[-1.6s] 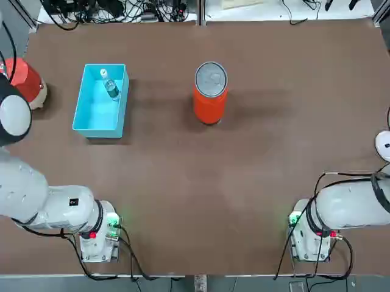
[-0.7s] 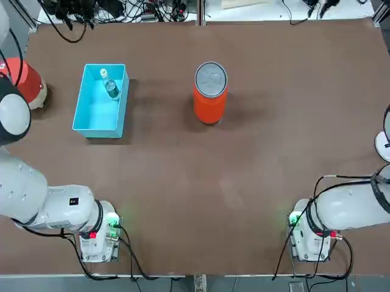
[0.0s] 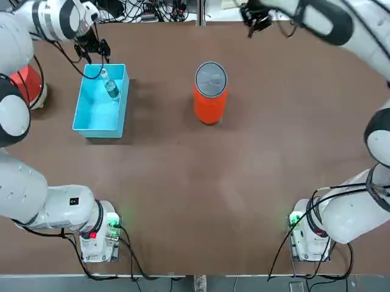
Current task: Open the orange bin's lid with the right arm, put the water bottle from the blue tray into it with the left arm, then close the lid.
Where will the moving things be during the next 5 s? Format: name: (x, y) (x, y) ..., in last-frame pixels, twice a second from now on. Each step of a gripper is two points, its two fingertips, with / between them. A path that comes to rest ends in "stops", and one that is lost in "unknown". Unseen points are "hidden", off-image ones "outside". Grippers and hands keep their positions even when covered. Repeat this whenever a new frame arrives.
clear water bottle: (110, 86) (108, 84) (106, 82) (101, 76) (98, 66) (117, 59) (137, 54) (166, 61) (194, 67) (199, 67) hidden
left gripper: (90, 63)/(108, 62) (92, 66)/(106, 65) (94, 69)/(104, 68) (91, 65)/(99, 63) (87, 52)/(95, 50) (105, 44)/(114, 41) (126, 39)/(134, 35) (155, 46)/(163, 42) (184, 54)/(192, 49) (190, 56)/(197, 51) (185, 54)/(198, 42)
right gripper: (249, 37)/(251, 38) (232, 51)/(235, 52) (216, 65)/(219, 66) (208, 74)/(210, 75) (212, 73)/(214, 73) (216, 59)/(218, 60) (228, 44)/(230, 45) (269, 25)/(274, 27) (310, 7)/(317, 9) (327, 1)/(336, 6) (330, 1)/(338, 7)

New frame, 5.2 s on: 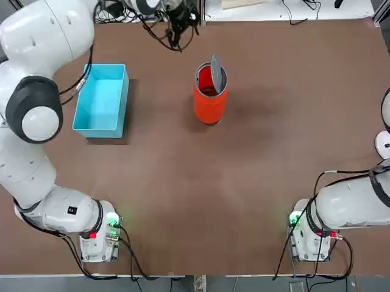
left gripper: (180, 51)/(198, 35) (134, 38)/(153, 28) (87, 25)/(107, 21) (67, 19)/(88, 18) (65, 17)/(86, 16) (63, 16)/(83, 15) stops
right gripper: (329, 1)/(337, 8) (286, 25)/(292, 29) (244, 48)/(247, 50) (222, 62)/(224, 62) (214, 68)/(216, 68) (206, 74)/(208, 75) (204, 76)/(207, 76) (205, 73)/(207, 74) (213, 66)/(216, 67) (251, 44)/(254, 45) (299, 24)/(304, 24)

